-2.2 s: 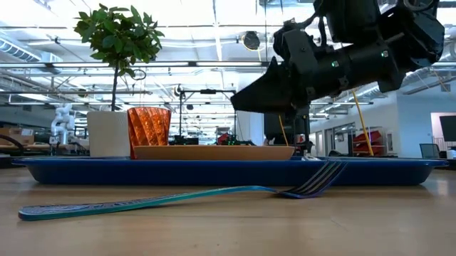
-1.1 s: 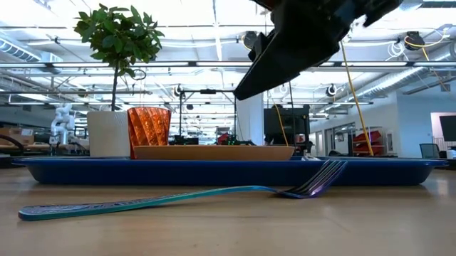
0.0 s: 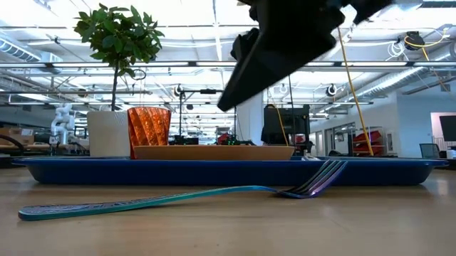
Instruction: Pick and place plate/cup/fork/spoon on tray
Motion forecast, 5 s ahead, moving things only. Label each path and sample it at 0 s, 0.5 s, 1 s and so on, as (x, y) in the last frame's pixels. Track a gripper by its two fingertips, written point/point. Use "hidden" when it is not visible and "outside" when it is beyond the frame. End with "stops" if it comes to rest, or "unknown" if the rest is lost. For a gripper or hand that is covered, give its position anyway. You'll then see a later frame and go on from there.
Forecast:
iridescent metal fork: (183, 196) (183, 196) (183, 196) (183, 196) (183, 196) (183, 196) (183, 196) (183, 196) (183, 196) (184, 196) (193, 196)
robot's right gripper: (231, 95)/(223, 103) (233, 86)/(225, 95) (203, 42)/(200, 61) (195, 56)/(193, 69) (226, 71)/(220, 82) (247, 72)/(235, 87) (263, 124)/(251, 130) (261, 83)/(239, 98) (235, 136)/(214, 138) (273, 191)/(249, 184) (277, 197)/(265, 194)

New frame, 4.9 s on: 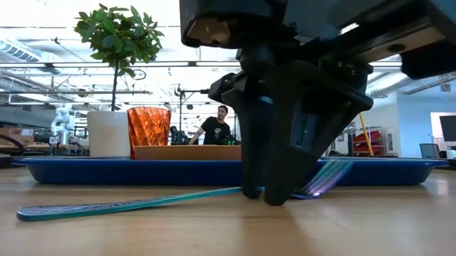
iridescent metal fork: (185, 196) (207, 174) (257, 61) (281, 55) (297, 82) (312, 108) (309, 127) (301, 144) (296, 148) (294, 155) (294, 158)
robot's right gripper: (277, 198)/(258, 192) (270, 187)/(269, 186) (296, 42)/(296, 42) (341, 80)/(340, 80) (333, 60)/(333, 60) (327, 106)/(327, 106) (311, 133)/(311, 133) (301, 146)/(301, 146) (295, 151)/(295, 151) (295, 157)/(295, 157) (296, 158)/(295, 158)

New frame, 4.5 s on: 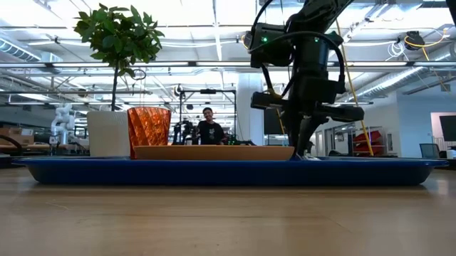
orange plate: (214, 154) (214, 154) (214, 154) (214, 154) (214, 154) (214, 154) (214, 154) (214, 154) (214, 154) (207, 154) (201, 154)
robot's right gripper: (295, 158)/(295, 158) (296, 158)/(294, 158) (300, 165)/(295, 164) (301, 167)/(295, 166) (297, 166)/(292, 165) (295, 162)/(290, 161) (291, 148)/(286, 147) (269, 145)/(265, 143) (263, 155)/(259, 153) stops

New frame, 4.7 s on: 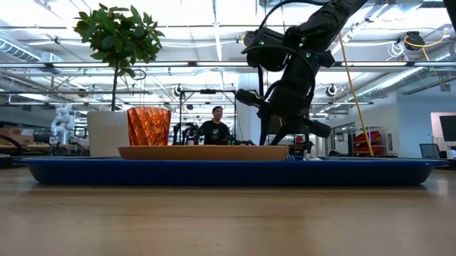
orange plate: (204, 154) (200, 155) (197, 155) (193, 155) (193, 155) (193, 155) (193, 155) (193, 155) (193, 155) (196, 154) (200, 154)
robot's right gripper: (262, 155)/(258, 153) (262, 155)/(258, 153) (260, 131)/(257, 129) (273, 112)/(271, 111) (295, 87)/(294, 87) (313, 40)/(312, 43) (263, 66)/(262, 67) (243, 120)/(240, 119) (250, 138)/(248, 137) (250, 141)/(249, 139) (257, 148)/(255, 146)

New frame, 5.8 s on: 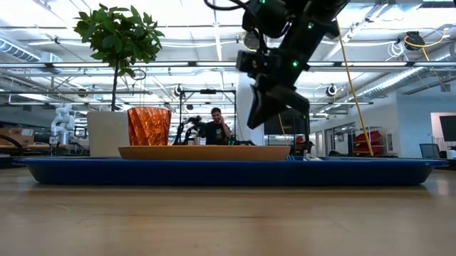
robot's left gripper: outside outside outside (128, 16)/(127, 15) (126, 20)/(125, 19) (118, 16)/(117, 15) (100, 26)/(99, 25) (102, 33)/(101, 32) (108, 41)/(107, 40) (108, 40)/(107, 39) (110, 49)/(109, 48)
robot's right gripper: (251, 129)/(250, 127) (272, 107)/(272, 105) (331, 72)/(330, 74) (355, 66)/(353, 69) (359, 76)/(356, 79) (354, 73)/(351, 76) (356, 74)/(354, 76) (359, 62)/(356, 65) (362, 67)/(359, 69) (357, 55)/(354, 58) (360, 72)/(356, 75)

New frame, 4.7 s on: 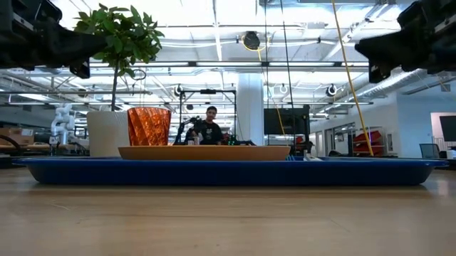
robot's left gripper: (108, 42)/(107, 41) (111, 52)/(111, 51) stops
robot's right gripper: (358, 57)/(355, 59) (360, 76)/(357, 79) stops

